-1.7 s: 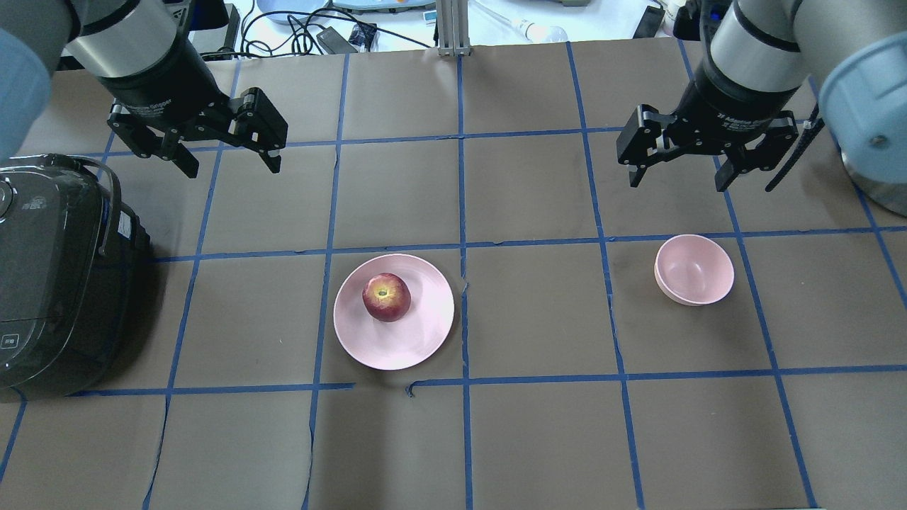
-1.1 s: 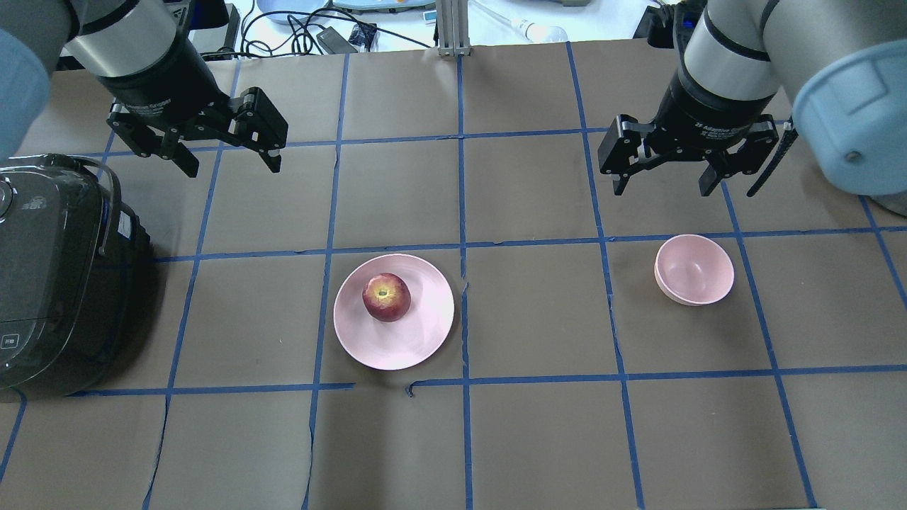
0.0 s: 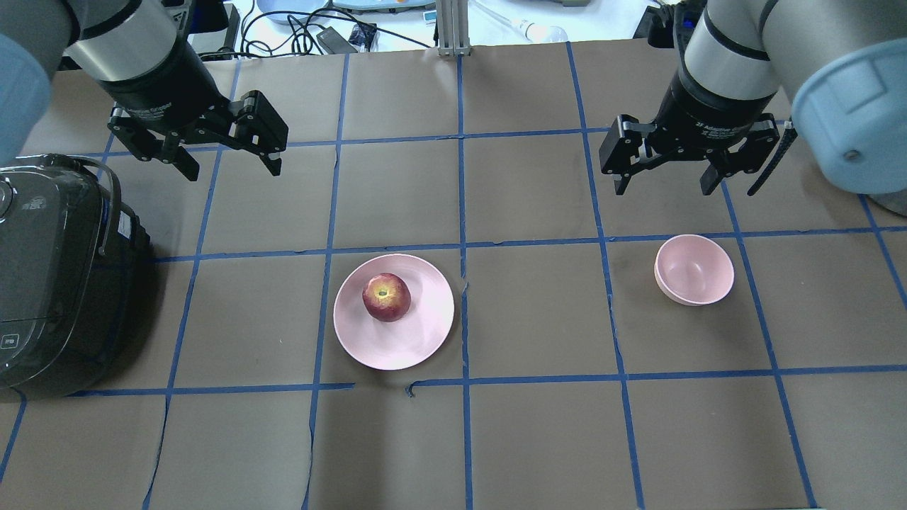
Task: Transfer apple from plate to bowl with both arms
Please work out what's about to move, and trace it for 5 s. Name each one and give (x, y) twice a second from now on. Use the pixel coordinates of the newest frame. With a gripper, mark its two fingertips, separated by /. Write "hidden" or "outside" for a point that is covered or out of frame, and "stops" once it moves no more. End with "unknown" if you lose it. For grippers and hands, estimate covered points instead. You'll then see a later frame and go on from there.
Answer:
red apple: (387, 296) (387, 296) (387, 296) (387, 297) (387, 297) (387, 294) (389, 277) (398, 234) (423, 211) (442, 208) (448, 213)
small pink bowl: (694, 269) (694, 269) (694, 269) (694, 269) (694, 269) (694, 269) (694, 269) (694, 269) (694, 269) (683, 265) (658, 256)
robot's left gripper: (218, 180)/(291, 173) (313, 213)/(376, 206) (344, 265)/(401, 259) (357, 288)/(411, 282) (362, 303)/(413, 298) (369, 300)/(411, 296) (370, 276)/(413, 271) (374, 235)/(419, 228) (401, 212)/(453, 207) (419, 209)/(473, 204) (428, 218)/(482, 214)
robot's right gripper: (623, 188)/(702, 188) (628, 188)/(708, 187) (629, 183)/(708, 182) (629, 171)/(708, 170) (634, 166)/(713, 166) (697, 151)/(772, 148) (759, 198)/(820, 191) (726, 244)/(776, 236) (710, 265)/(756, 258) (708, 276)/(738, 274) (725, 271)/(728, 271)

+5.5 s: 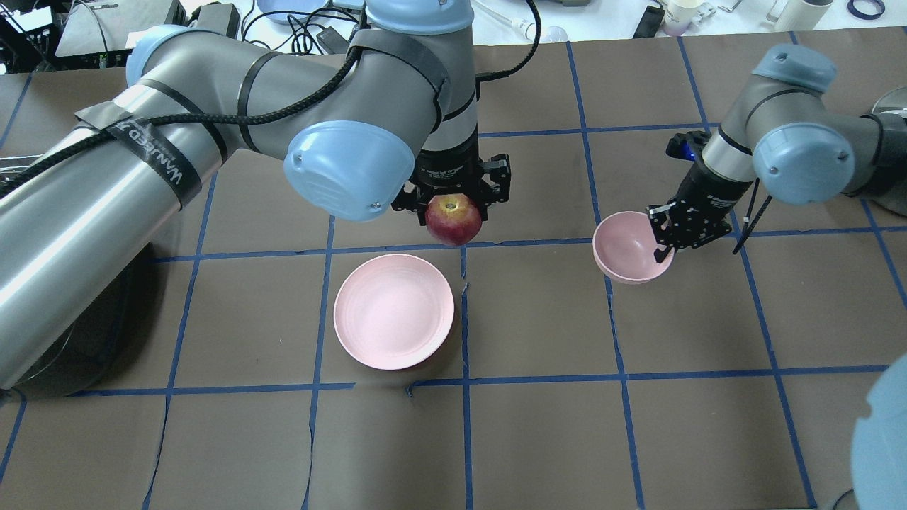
red apple: (453, 218) (453, 218) (455, 220) (475, 240) (513, 258) (537, 267) (544, 274) (541, 279) (533, 278) stops
small pink bowl: (632, 246) (555, 262) (541, 272) (540, 279) (540, 279) (540, 279) (542, 280) (541, 278) (533, 275) stops
robot's left gripper: (427, 220)/(482, 215) (427, 220)/(481, 214) (428, 221)/(483, 217) (449, 240)/(502, 236) (489, 260)/(537, 254) (519, 273)/(563, 265) (518, 278)/(565, 271) (508, 262)/(565, 257) (466, 234)/(535, 234) (419, 228)/(496, 228) (282, 181)/(360, 178)
robot's right gripper: (663, 258)/(666, 258) (580, 271)/(583, 272) (564, 287)/(574, 288) (575, 259)/(619, 264) (662, 214)/(719, 216) (703, 184)/(769, 183) (698, 148)/(769, 146) (666, 144)/(741, 151) (654, 145)/(730, 150) (639, 153)/(715, 156) (639, 153)/(716, 155)

